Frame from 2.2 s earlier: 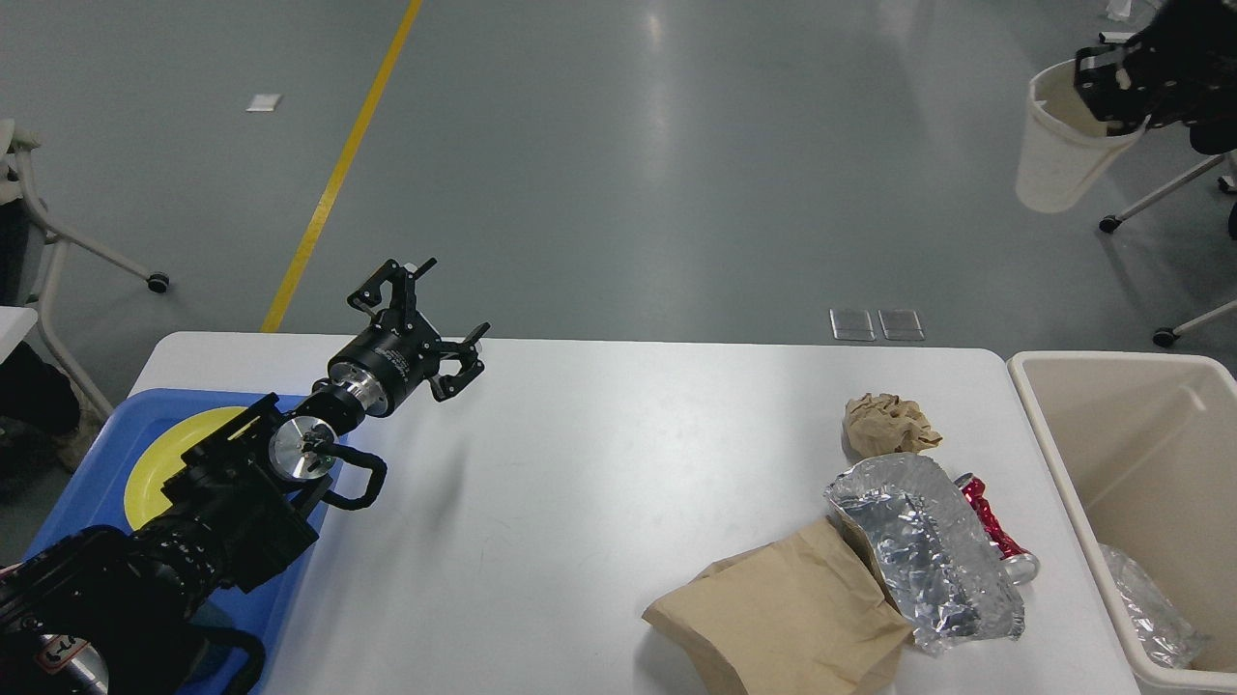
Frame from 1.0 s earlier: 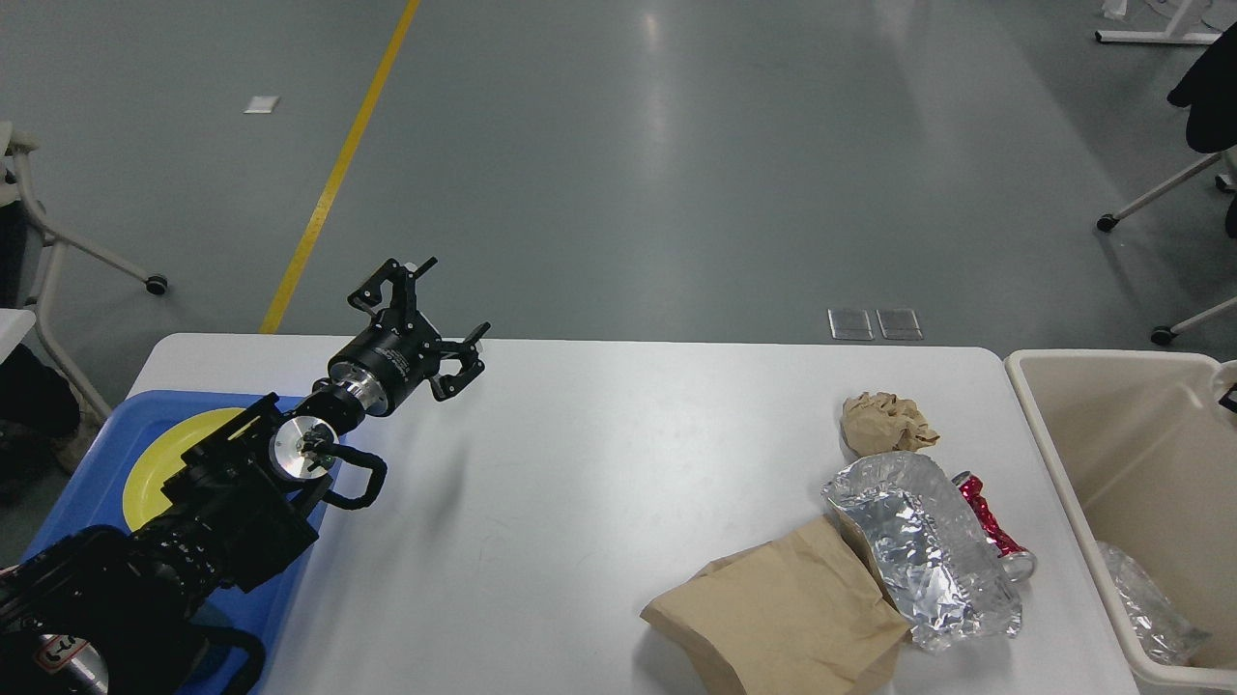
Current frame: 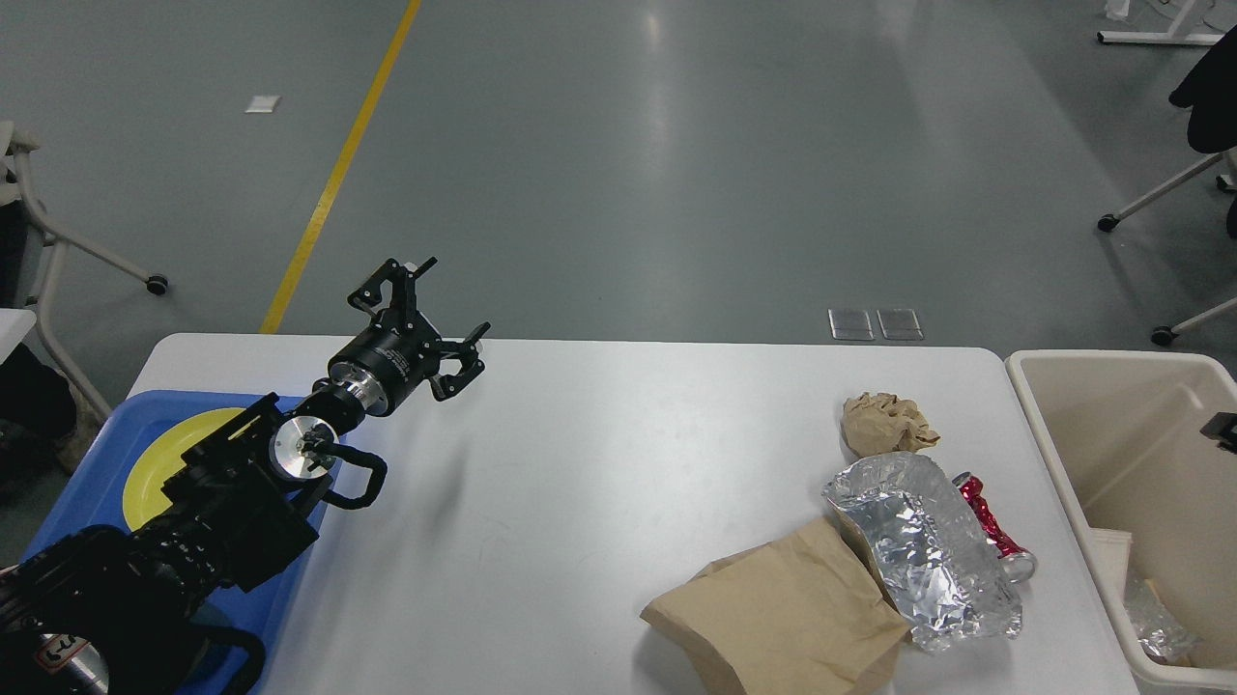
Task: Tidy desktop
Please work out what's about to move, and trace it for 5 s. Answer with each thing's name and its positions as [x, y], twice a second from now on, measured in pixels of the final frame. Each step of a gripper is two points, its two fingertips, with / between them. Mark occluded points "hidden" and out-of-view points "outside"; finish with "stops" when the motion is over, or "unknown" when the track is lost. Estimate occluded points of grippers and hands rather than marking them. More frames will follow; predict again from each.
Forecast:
crumpled brown paper ball: [889, 425] [889, 425] [889, 425] [889, 425] [889, 425] [889, 427] [881, 430] [877, 430] [867, 410] [956, 313] [1129, 187]
robot's right gripper: [1228, 442]/outside [1121, 341]/[1206, 388] [897, 242]/[988, 248] [793, 357]/[872, 350] [825, 401]/[899, 397] [837, 423]/[910, 422] [853, 424]/[885, 424] [863, 455]/[863, 455] [846, 434]/[846, 434] [865, 293]/[865, 293] [1200, 191]/[1200, 191]

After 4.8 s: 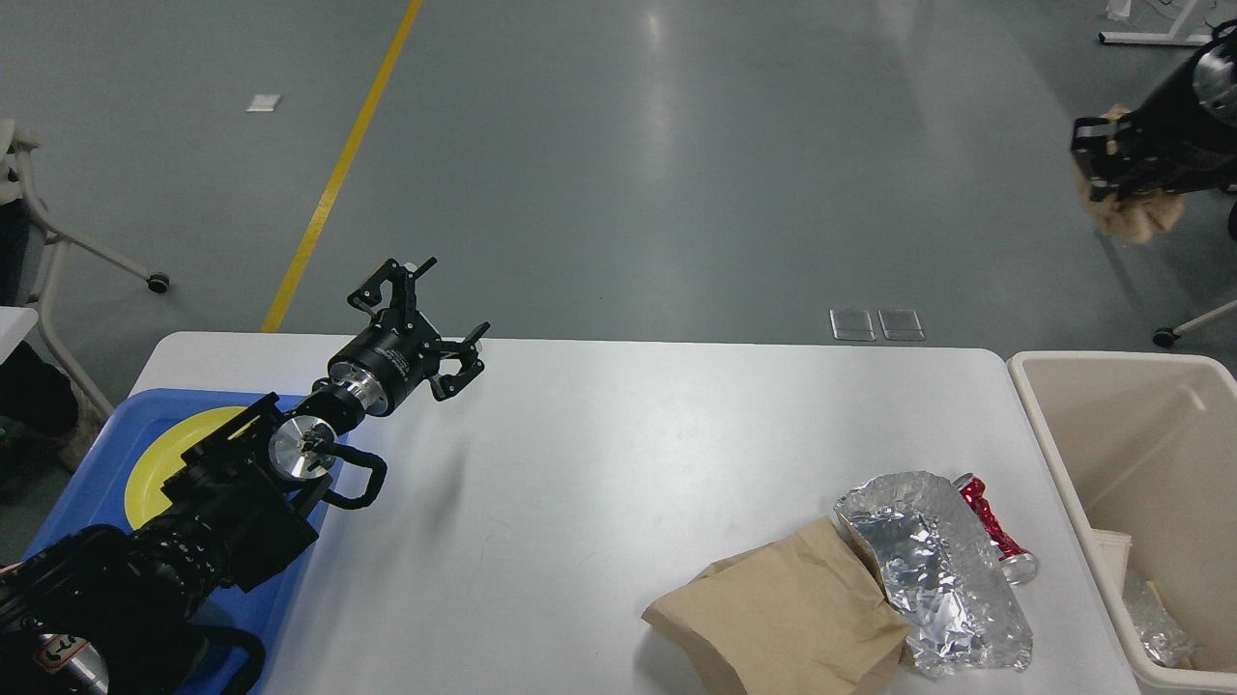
crumpled brown paper ball: [1129, 187] hidden hidden [1194, 486] [1131, 523] hidden hidden hidden hidden hidden hidden
robot's right gripper: [1067, 198]/[1067, 198] outside outside outside [1212, 465]/outside [1175, 429]/outside [1058, 399]/[1155, 419] [920, 436]/[1006, 424] [920, 510]/[999, 502] [925, 523]/[991, 519] [963, 540]/[963, 540]

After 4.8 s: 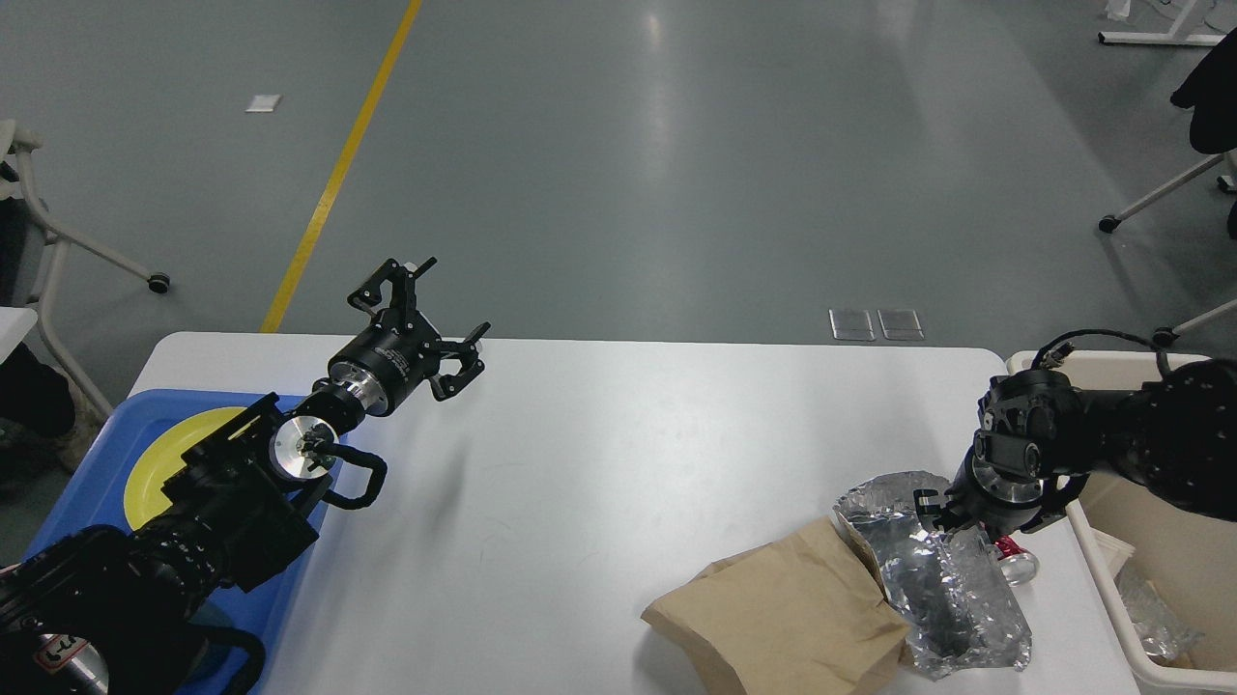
aluminium foil tray: [935, 571] [930, 548] [935, 511] [1014, 340] [1151, 306] [1229, 349] [1211, 434] [1160, 554] [1146, 592] stops
brown paper bag: [783, 618] [760, 612] [742, 608] stops
robot's right gripper: [966, 534]/[966, 534] [962, 537]/[962, 537] [990, 474]/[990, 474] [1044, 289]/[1044, 289] outside outside outside outside [1230, 412]/outside [1083, 357]/[1182, 342] [964, 441]/[1051, 419]

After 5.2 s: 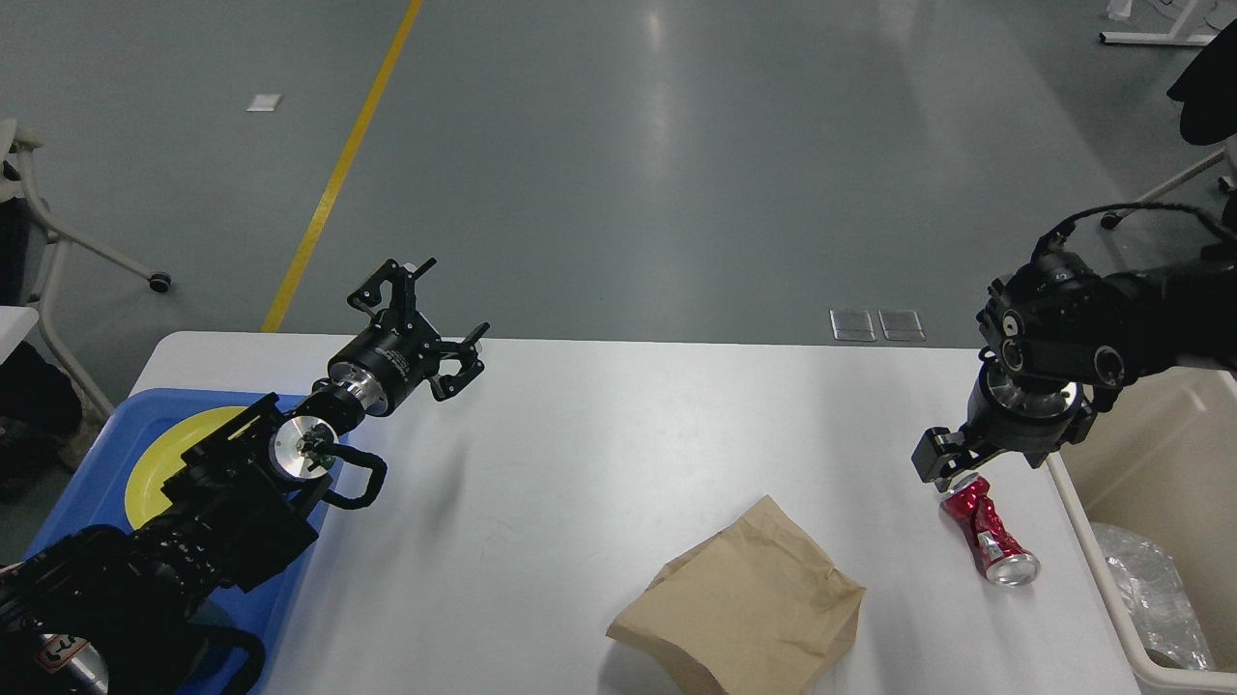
crushed red can: [990, 529] [990, 529] [990, 529] [990, 532] [997, 534] [1055, 439] [1194, 207] hidden hidden [1187, 494] [1168, 541]
robot's right gripper: [946, 472]/[1030, 449] [949, 540]/[1030, 524] [970, 559]/[1052, 550] [989, 565]/[1023, 564] [1008, 588]/[1008, 588] [1052, 515]/[1052, 515] [1232, 226]/[1232, 226] outside outside [1211, 444]/outside [1174, 420]/outside

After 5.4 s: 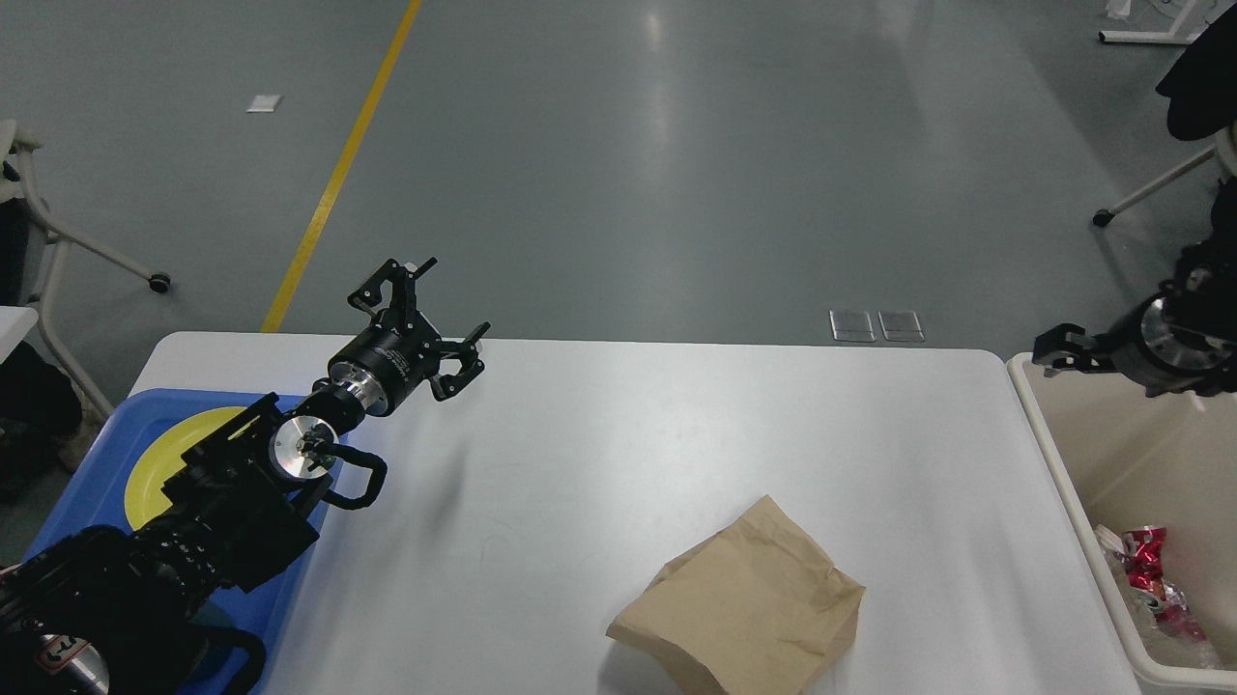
brown paper bag: [742, 608] [742, 608] [742, 608] [744, 614] [744, 616] [744, 616] [746, 616] [814, 420] [917, 243] [1136, 162] [1206, 202]
robot's right gripper: [1070, 375]/[1164, 394] [875, 430]/[961, 417] [827, 557]/[906, 532] [836, 607]/[915, 584] [798, 611]/[856, 602] [832, 607]/[832, 607] [843, 600]/[843, 600] [882, 429]/[882, 429] [1013, 193]/[1013, 193] outside outside

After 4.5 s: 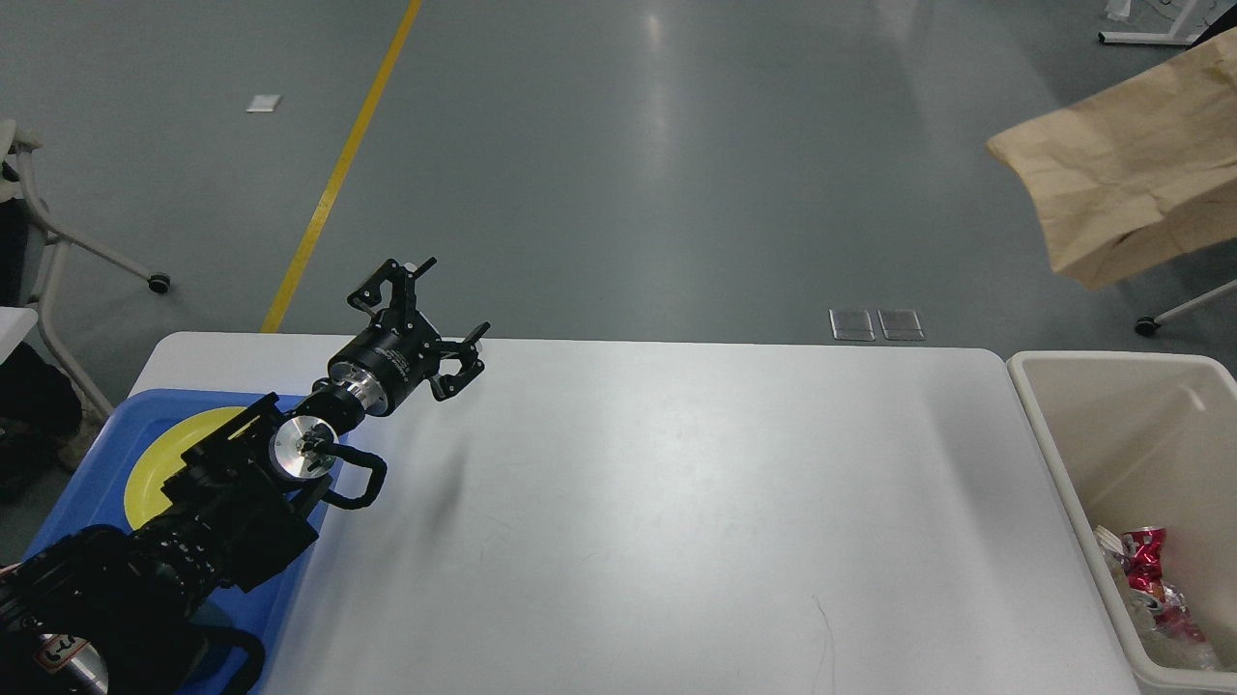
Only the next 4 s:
brown paper bag: [1140, 160] [1207, 203] [1235, 327] [1227, 459] [1198, 513] [1189, 542] stops
robot's right gripper: outside outside outside outside [1213, 467]/outside [1097, 359]/[1184, 395] [870, 339]/[955, 357] [562, 142]/[626, 201] [823, 8]/[806, 105]

